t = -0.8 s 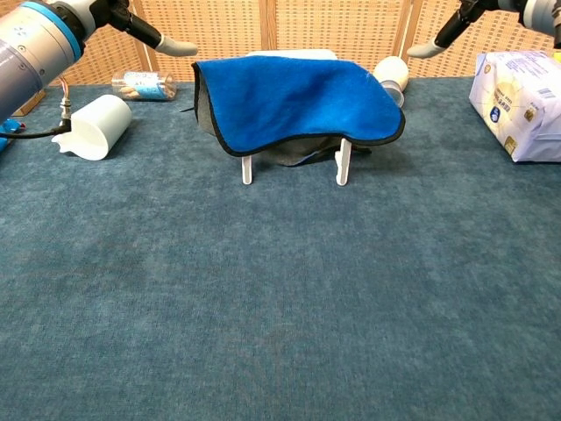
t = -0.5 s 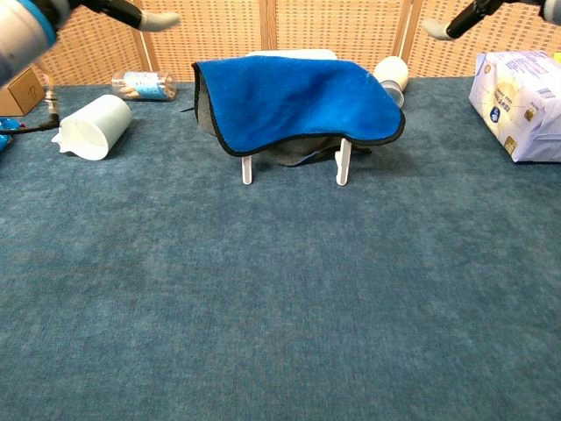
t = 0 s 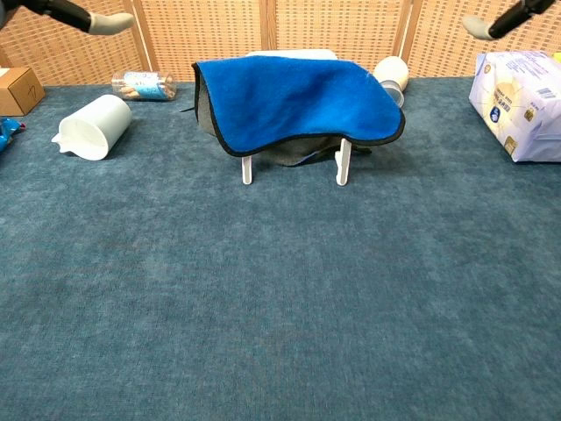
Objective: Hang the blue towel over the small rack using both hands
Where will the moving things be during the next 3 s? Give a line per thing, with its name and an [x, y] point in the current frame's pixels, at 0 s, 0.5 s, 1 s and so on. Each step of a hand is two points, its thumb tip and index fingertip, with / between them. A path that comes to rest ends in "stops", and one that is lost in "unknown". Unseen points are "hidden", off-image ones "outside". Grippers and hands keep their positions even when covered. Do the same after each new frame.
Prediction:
left robot hand: [133, 19]/[140, 0] [82, 32]/[93, 0] [33, 50]/[42, 18] [7, 47]/[7, 29] outside outside outside
right robot hand: [464, 21]/[449, 0] [512, 31]/[489, 0] [559, 46]/[533, 13] outside outside outside outside

